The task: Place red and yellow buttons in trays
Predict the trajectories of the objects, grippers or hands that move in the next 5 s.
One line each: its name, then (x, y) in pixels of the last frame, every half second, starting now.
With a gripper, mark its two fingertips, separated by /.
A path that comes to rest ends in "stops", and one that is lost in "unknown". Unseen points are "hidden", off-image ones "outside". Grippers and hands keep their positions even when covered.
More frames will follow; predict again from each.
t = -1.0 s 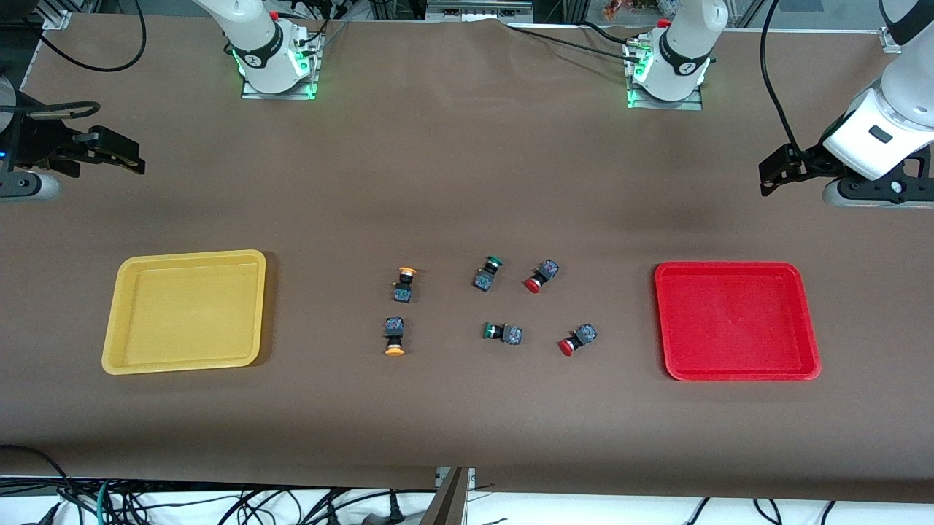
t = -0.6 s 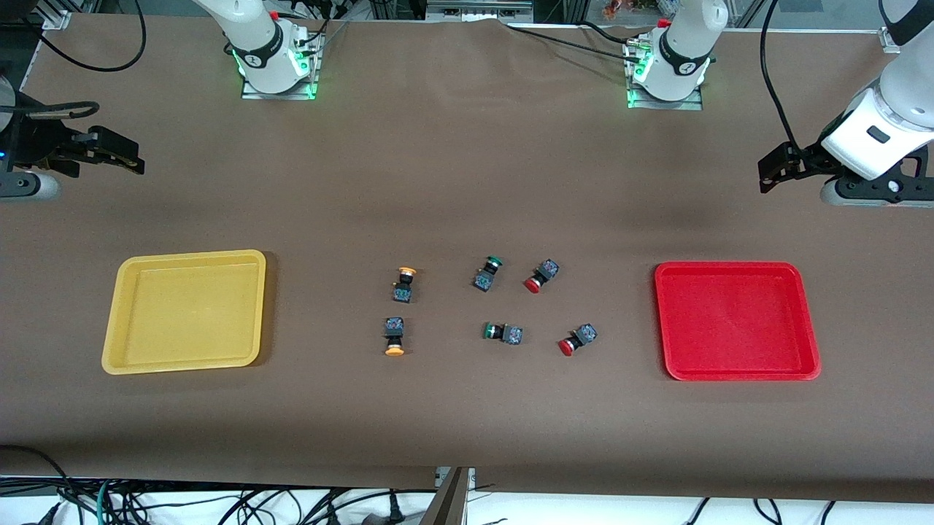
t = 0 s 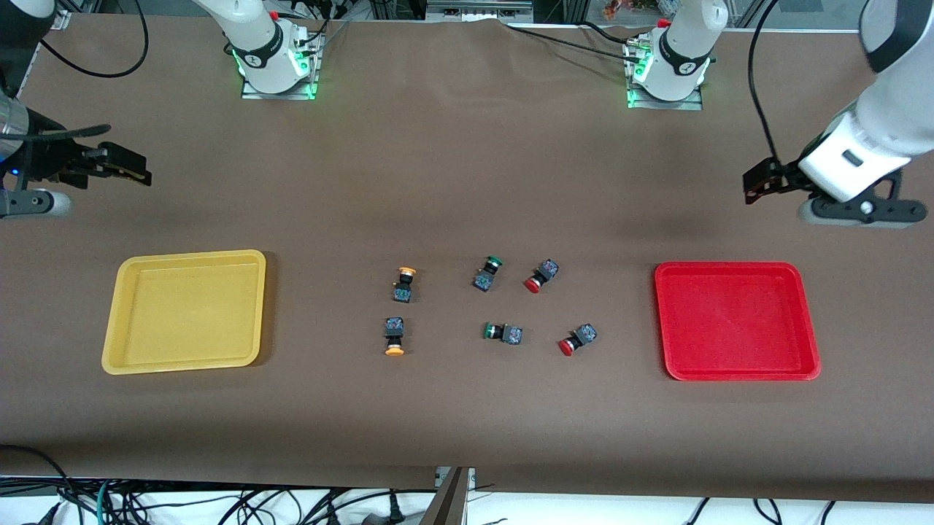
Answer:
yellow push button: (404, 284) (404, 284) (404, 284) (404, 284) hidden hidden (369, 296) (288, 300) (189, 306) (158, 311) (166, 314)
red push button: (578, 340) (578, 340) (578, 340) (578, 339) (577, 338) (588, 337) hidden hidden (765, 315) stops
robot's left gripper: (748, 199)/(806, 202) (690, 254)/(740, 261) (581, 305)/(621, 321) (564, 324)/(596, 347) (564, 333)/(584, 348) (577, 334)/(592, 346) (643, 304)/(658, 317) (736, 292)/(752, 305) (767, 297)/(782, 311) (746, 312)/(763, 335) (722, 291)/(756, 321)
robot's right gripper: (88, 184)/(147, 181) (139, 243)/(193, 239) (282, 293)/(327, 298) (370, 296)/(408, 307) (388, 296)/(424, 306) (398, 295)/(416, 299) (376, 306)/(393, 308) (249, 326)/(268, 325) (153, 319)/(171, 318) (153, 320)/(170, 320) (155, 325)/(180, 325)

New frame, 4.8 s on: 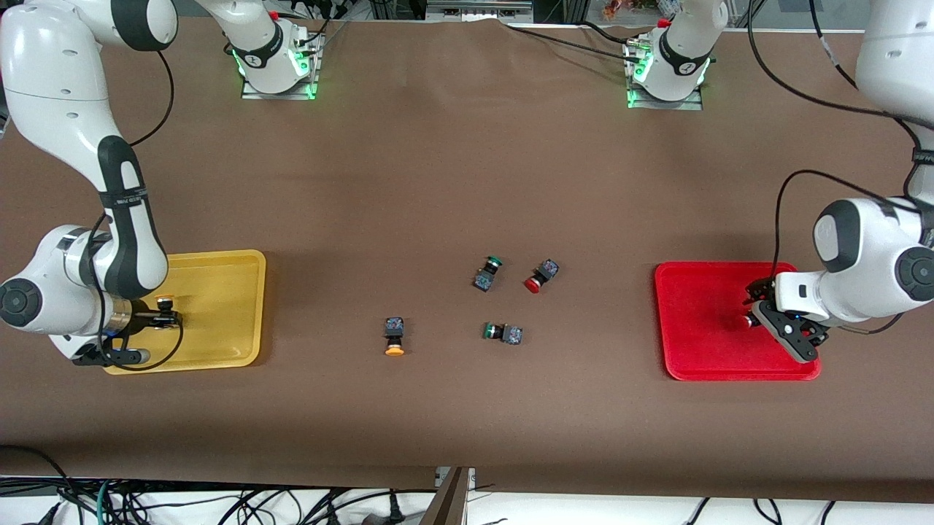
yellow push button: (394, 337) (394, 337) (394, 337) (394, 337) (394, 337) (394, 337) (322, 345) (236, 337) (212, 321) (209, 314) (209, 314)
red push button: (541, 276) (541, 276) (541, 276) hidden hidden hidden hidden hidden (705, 314) stops
robot's left gripper: (747, 303)/(777, 336) (656, 281)/(691, 306) (555, 268)/(590, 286) (527, 269)/(561, 284) (529, 267)/(563, 282) (544, 276)/(560, 284) (615, 277)/(631, 286) (691, 290)/(703, 305) (696, 300)/(710, 325) (713, 268)/(749, 300) (742, 243)/(796, 265)
robot's right gripper: (160, 322)/(177, 322) (158, 341)/(198, 337) (257, 344)/(298, 346) (339, 341)/(378, 346) (374, 334)/(412, 335) (385, 338)/(403, 338) (324, 347)/(342, 346) (219, 341)/(237, 337) (198, 317)/(215, 315) (168, 319)/(209, 313) (114, 286)/(164, 279)

